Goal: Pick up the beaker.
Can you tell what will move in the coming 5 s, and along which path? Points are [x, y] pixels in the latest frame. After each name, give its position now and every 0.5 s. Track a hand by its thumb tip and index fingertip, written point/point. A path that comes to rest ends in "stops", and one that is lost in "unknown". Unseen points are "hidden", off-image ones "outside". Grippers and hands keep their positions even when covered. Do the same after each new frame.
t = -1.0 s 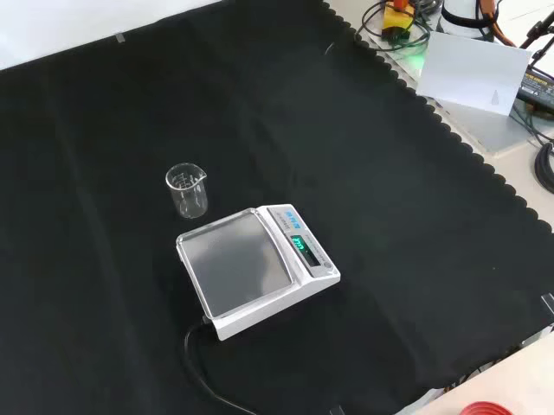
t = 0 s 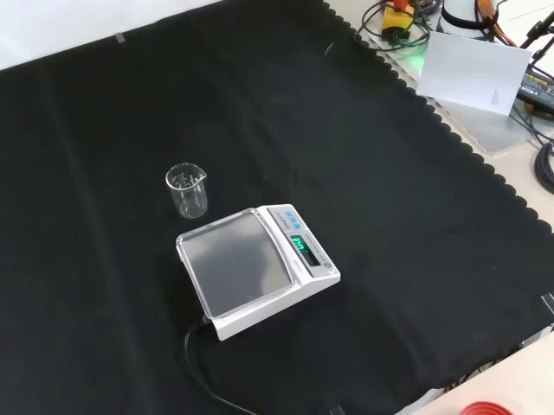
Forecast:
clear glass beaker: [188, 190] [188, 190] [188, 190] [188, 190] [188, 190] [188, 190] [188, 190] [188, 190] [196, 187] [199, 181] [192, 171]
white robot hand: outside outside [224, 104]/[142, 84] [210, 141]/[131, 128] [214, 162]/[136, 154] [214, 179]/[132, 172] [214, 196]/[132, 189] [218, 204]/[141, 198] [218, 202]/[167, 198] [214, 200]/[178, 190] [206, 192]/[168, 177]

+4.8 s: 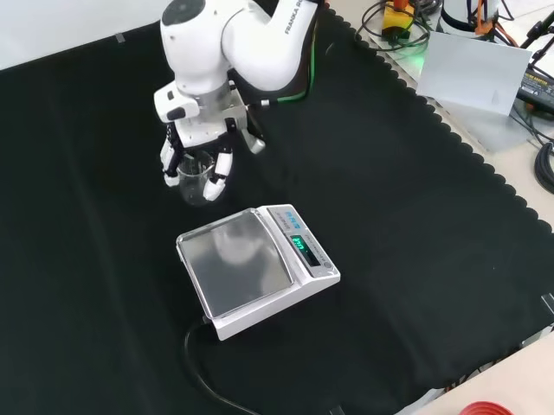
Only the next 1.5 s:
clear glass beaker: [196, 177] [187, 161] [188, 164] [190, 167]
white robot hand: [209, 198]/[172, 184] [203, 183]/[162, 165] [206, 187]/[162, 170] [210, 191]/[163, 175]

